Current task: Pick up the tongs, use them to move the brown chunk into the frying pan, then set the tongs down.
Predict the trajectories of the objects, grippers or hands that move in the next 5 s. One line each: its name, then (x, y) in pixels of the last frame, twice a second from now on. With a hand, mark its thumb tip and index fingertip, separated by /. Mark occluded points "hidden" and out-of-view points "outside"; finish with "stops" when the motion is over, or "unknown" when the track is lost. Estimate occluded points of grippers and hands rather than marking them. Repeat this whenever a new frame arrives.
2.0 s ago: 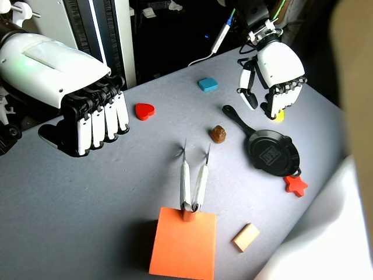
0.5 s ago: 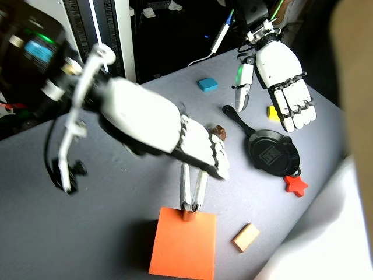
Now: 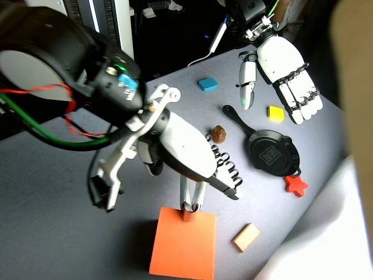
white-handled metal tongs: (194, 178) (194, 178) (194, 178) (194, 178) (192, 178) (194, 173) (195, 167) (198, 157) (201, 139) (205, 133) (205, 134)
large orange block: (184, 244) (184, 244) (184, 244) (184, 244) (181, 245) (177, 249) (174, 254) (171, 256) stops
left robot hand: (156, 171)/(231, 180) (161, 179)/(231, 187) (166, 186)/(232, 194) (171, 194)/(232, 201) (175, 197)/(216, 201) (179, 189)/(215, 193) (183, 180)/(214, 186) (187, 166)/(214, 173) (192, 142)/(214, 154) (195, 132)/(216, 144) (195, 133)/(215, 143)
right robot hand: (245, 108)/(298, 123) (242, 107)/(293, 122) (238, 106)/(288, 121) (234, 106)/(283, 121) (238, 104)/(286, 117) (239, 104)/(287, 117) (240, 104)/(288, 116) (243, 104)/(291, 115) (247, 104)/(295, 114) (257, 105)/(306, 112) (262, 106)/(310, 112)

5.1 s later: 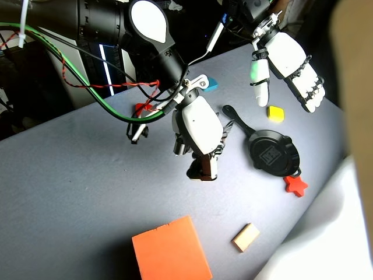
white-handled metal tongs: (205, 135) (206, 137) (201, 142) (202, 139) (199, 141) (201, 141) (206, 142) (242, 139) (246, 149) (244, 153) (243, 154)
brown chunk: hidden hidden (218, 134) (218, 134) (217, 135) (224, 143) (231, 146) (266, 139) (265, 145) (262, 155) (262, 156)
left robot hand: (195, 133)/(214, 143) (196, 134)/(217, 146) (192, 138)/(212, 150) (193, 136)/(212, 146) (193, 136)/(208, 149) (198, 134)/(204, 152) (203, 135)/(210, 153) (238, 133)/(247, 150) (242, 142)/(251, 159) (239, 146)/(251, 162) (237, 146)/(252, 165)
right robot hand: (262, 106)/(311, 111) (261, 105)/(309, 111) (261, 105)/(308, 111) (261, 105)/(308, 111) (260, 105)/(308, 112) (259, 105)/(307, 112) (261, 105)/(309, 111) (269, 105)/(316, 109) (272, 105)/(320, 108) stops

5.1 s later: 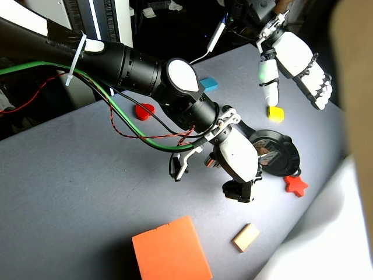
white-handled metal tongs: (242, 154) (247, 146) (241, 145) (243, 140) (224, 133) (194, 135) (186, 143) (191, 154) (191, 155) (188, 147) (188, 147)
brown chunk: (262, 156) (262, 150) hidden hidden (258, 148) stops
left robot hand: (236, 146)/(252, 166) (241, 140)/(256, 160) (236, 139)/(254, 159) (238, 136)/(258, 154) (216, 137)/(243, 147) (185, 144)/(211, 148) (177, 150)/(203, 157) (183, 152)/(209, 171) (180, 149)/(206, 172) (167, 142)/(189, 161) (137, 131)/(148, 154)
right robot hand: (272, 106)/(320, 108) (272, 105)/(320, 108) (272, 106)/(319, 109) (272, 105)/(319, 109) (271, 105)/(318, 109) (258, 106)/(307, 113) (239, 104)/(289, 115) (232, 103)/(283, 114) (233, 102)/(283, 113) (233, 101)/(279, 113) (232, 101)/(262, 114)

